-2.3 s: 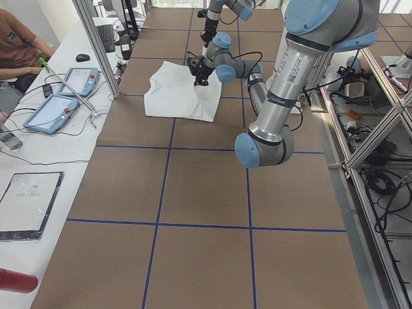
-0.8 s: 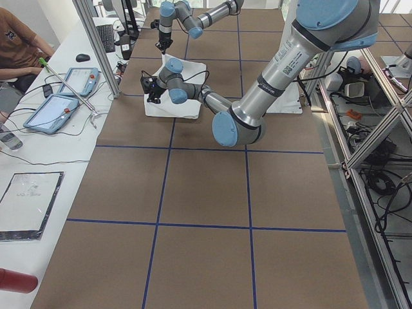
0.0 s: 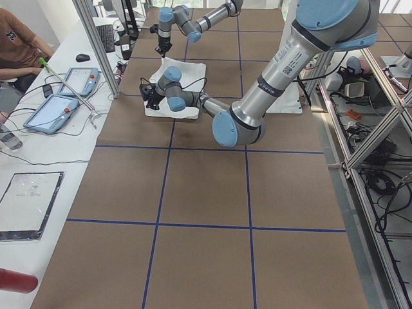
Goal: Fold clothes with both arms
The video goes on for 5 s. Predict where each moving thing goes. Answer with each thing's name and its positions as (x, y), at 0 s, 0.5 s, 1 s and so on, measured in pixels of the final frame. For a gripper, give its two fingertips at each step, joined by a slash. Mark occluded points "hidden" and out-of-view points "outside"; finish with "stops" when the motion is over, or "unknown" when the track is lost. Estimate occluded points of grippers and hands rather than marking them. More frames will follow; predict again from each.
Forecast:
white shirt: (175, 89) (175, 89) (175, 90) (175, 90) (175, 90) (175, 90) (176, 89) (177, 89) (190, 86) (211, 81) (221, 79)
robot's left gripper: (148, 107)/(148, 107) (147, 112)/(147, 109) (146, 117)/(145, 111) (147, 118)/(146, 112) (147, 117)/(146, 110) (147, 117)/(146, 111) (148, 117)/(146, 111) (148, 116)/(147, 109) (148, 110)/(147, 103) (159, 97)/(158, 90) (188, 96)/(185, 88)
robot's right gripper: (163, 58)/(164, 57) (163, 59)/(165, 58) (169, 53)/(178, 49) (187, 57)/(197, 54) (194, 64)/(203, 60) (196, 66)/(204, 62) (199, 66)/(202, 65) (202, 64)/(202, 64) (217, 59)/(217, 59) (248, 62)/(248, 62) (260, 64)/(262, 63)

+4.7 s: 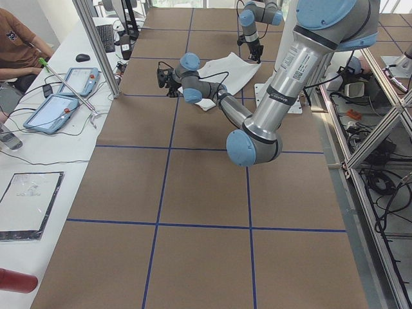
white shirt: (219, 79) (222, 79) (223, 79) (223, 79) (221, 80) (208, 88) (196, 95) (190, 98) stops
robot's left gripper: (168, 96)/(167, 88) (196, 97)/(193, 89) (215, 104)/(211, 95) (217, 106)/(213, 99) (214, 108)/(211, 102) (191, 110)/(191, 110) (154, 113)/(154, 112) (142, 111)/(141, 109) (149, 106)/(147, 95) stops
robot's right gripper: (258, 63)/(258, 63) (250, 64)/(254, 60) (211, 52)/(221, 48) (197, 50)/(207, 46) (197, 50)/(207, 45) (198, 51)/(208, 46) (199, 52)/(209, 47) (201, 55)/(211, 50) (212, 68)/(220, 62) (217, 80)/(226, 74) (218, 84)/(225, 78)

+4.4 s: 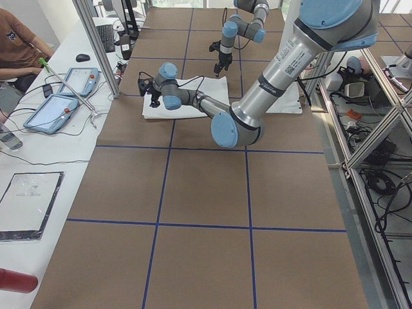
white shirt: (187, 98) (187, 98) (188, 98) (189, 98) (192, 96) (195, 95) (197, 94) (198, 93) (199, 93) (200, 93) (208, 90)
robot's left gripper: (151, 106)/(149, 95) (151, 106)/(149, 95) (151, 106)/(149, 94) (151, 105)/(149, 94) (160, 102)/(157, 91) (200, 101)/(195, 90) (233, 103)/(226, 94) (242, 109)/(235, 101) (242, 110)/(238, 105) (241, 106)/(240, 105) (245, 91)/(245, 91)
robot's right gripper: (217, 77)/(225, 71) (218, 84)/(225, 78) (220, 83)/(224, 81) (222, 81)/(223, 81) (224, 77)/(224, 77) (230, 75)/(231, 75) (234, 76)/(234, 75) (234, 75)/(234, 75) (234, 75)/(234, 75) (236, 75)/(236, 75) (244, 68)/(245, 68)

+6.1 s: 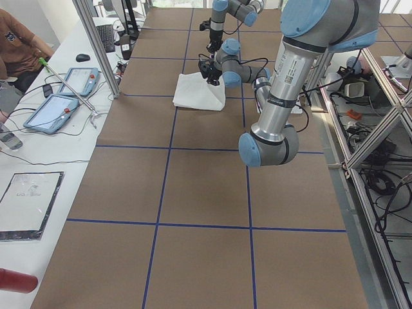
white shirt: (202, 89) (198, 89) (195, 90) stops
robot's left gripper: (208, 83)/(208, 82) (187, 90)/(187, 90) (179, 94)/(179, 94) (171, 102)/(169, 91) (168, 114)/(169, 100) (162, 144)/(170, 129) (164, 172)/(174, 155) (171, 184)/(182, 166) (183, 188)/(192, 169) (185, 203)/(193, 181) (193, 214)/(198, 190)
robot's right gripper: (214, 58)/(214, 58) (197, 62)/(198, 62) (186, 66)/(187, 66) (174, 58)/(180, 54) (171, 44)/(178, 39) (176, 25)/(180, 19) (186, 13)/(187, 7) (191, 12)/(192, 7) (196, 10)/(196, 5) (200, 9)/(200, 4) (202, 10)/(202, 5)

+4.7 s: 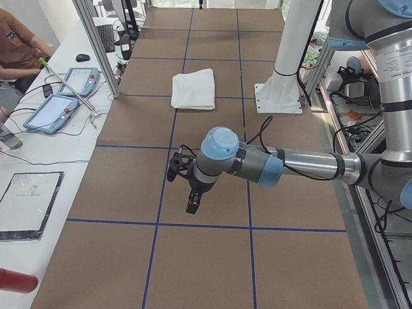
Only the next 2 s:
robot's left gripper: (189, 209)/(195, 186) (193, 214)/(198, 190) (192, 214)/(197, 190) (194, 219)/(198, 195) (193, 218)/(197, 194)

